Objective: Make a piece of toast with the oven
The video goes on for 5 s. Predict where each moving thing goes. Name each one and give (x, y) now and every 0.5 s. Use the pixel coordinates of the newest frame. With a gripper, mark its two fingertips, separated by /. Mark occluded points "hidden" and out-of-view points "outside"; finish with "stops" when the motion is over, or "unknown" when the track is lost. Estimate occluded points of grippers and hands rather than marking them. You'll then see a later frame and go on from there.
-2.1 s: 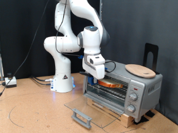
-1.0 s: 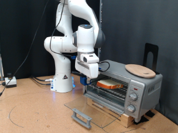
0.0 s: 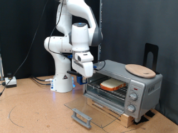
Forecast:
black spatula with blue grip block: (83, 78) (69, 78) (76, 72) (83, 65) (90, 59) (101, 55) (107, 55) (109, 60) (109, 61) stops
gripper: (84, 82)/(81, 79) (69, 81)/(68, 78) (75, 76)/(73, 74) (84, 64)/(81, 63) (91, 61)/(87, 59) (103, 57)/(98, 56) (111, 55)/(106, 54) (112, 61)/(107, 60) (115, 61)/(106, 59) (116, 51)/(106, 51) (111, 54)/(101, 54)

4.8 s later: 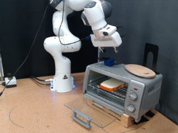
gripper: (115, 52)/(105, 52) (103, 56)/(94, 55) (93, 60)/(85, 58) (89, 63)/(85, 59) (84, 63)/(85, 56) (79, 62)/(85, 50) (75, 70)/(82, 59) (67, 82)/(75, 70) (66, 85)/(74, 71) (60, 95)/(70, 82) (61, 100)/(69, 87)

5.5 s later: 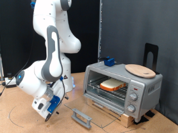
glass oven door with gray handle: (93, 111) (94, 108) (95, 104) (99, 97) (103, 90) (106, 87) stops
gripper: (58, 112)/(67, 99) (71, 108)/(77, 95) (74, 96)/(77, 82) (78, 86)/(80, 72) (86, 79)/(88, 65) (92, 75)/(94, 62) (83, 83)/(88, 70) (86, 83)/(90, 69) (90, 86)/(95, 71) (93, 85)/(95, 69) (91, 95)/(95, 78)

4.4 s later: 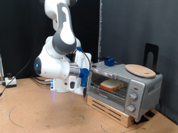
gripper: (93, 84)/(95, 68) (91, 95)/(95, 79) (94, 98)/(97, 81) (96, 109)/(100, 91) (99, 112)/(102, 94) (108, 119)/(110, 101) (111, 119)/(113, 102) (119, 117)/(121, 101) (126, 117)/(128, 101) (128, 114)/(129, 103) (128, 110)/(128, 108)

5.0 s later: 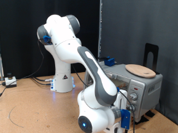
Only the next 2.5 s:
gripper: (128, 110)/(128, 108) (128, 110)/(128, 108) (130, 109)/(129, 107) (130, 104)/(130, 104) (127, 105)/(127, 103) (123, 112)/(122, 100)

